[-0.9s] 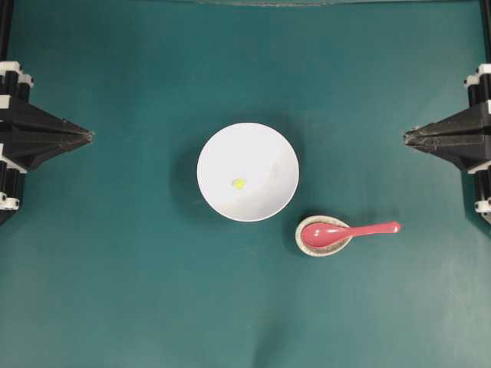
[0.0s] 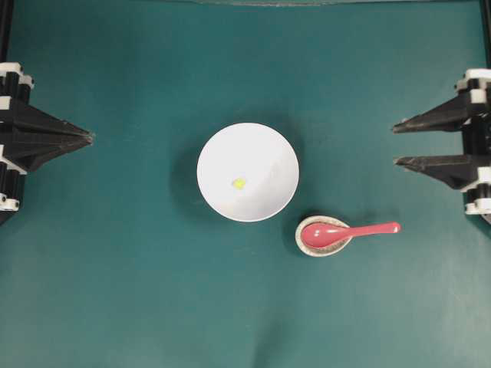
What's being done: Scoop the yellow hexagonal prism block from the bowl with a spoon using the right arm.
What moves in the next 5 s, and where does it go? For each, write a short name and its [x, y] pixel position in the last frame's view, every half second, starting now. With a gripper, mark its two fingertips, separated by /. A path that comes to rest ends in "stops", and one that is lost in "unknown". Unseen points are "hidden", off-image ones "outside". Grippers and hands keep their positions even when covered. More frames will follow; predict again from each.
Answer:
red spoon: [346, 233] [346, 233] [346, 233] [346, 233] [346, 233] [346, 233] [346, 232] [343, 229] [339, 224] [329, 198] [313, 167]
right gripper: [392, 129]/[394, 162] [380, 162]/[383, 190] [369, 195]/[372, 219] [363, 215]/[367, 240] [360, 217]/[363, 241] [359, 219]/[361, 239] [359, 222]/[360, 238] [356, 220]/[358, 234] [353, 215]/[355, 230] [347, 188]/[348, 202] [332, 156]/[333, 166]

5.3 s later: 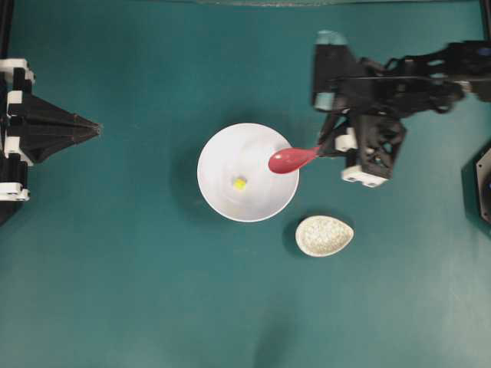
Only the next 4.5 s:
red spoon: [301, 157] [290, 155] [281, 171] [266, 176] [246, 170] [242, 164] [248, 155] [253, 147] [275, 131] [274, 132]
yellow hexagonal block: [239, 183] [239, 183] [238, 183] [232, 181] [213, 173] [210, 167] [218, 157] [225, 148] [253, 132] [253, 132]
right gripper: [318, 146]/[318, 154] [299, 145]/[299, 154] [290, 162]/[290, 171] [275, 168]/[276, 177] [255, 162]/[256, 171] [253, 155]/[253, 165] [262, 146]/[263, 157] [272, 137]/[272, 150] [299, 123]/[299, 138] [300, 124]/[299, 138]

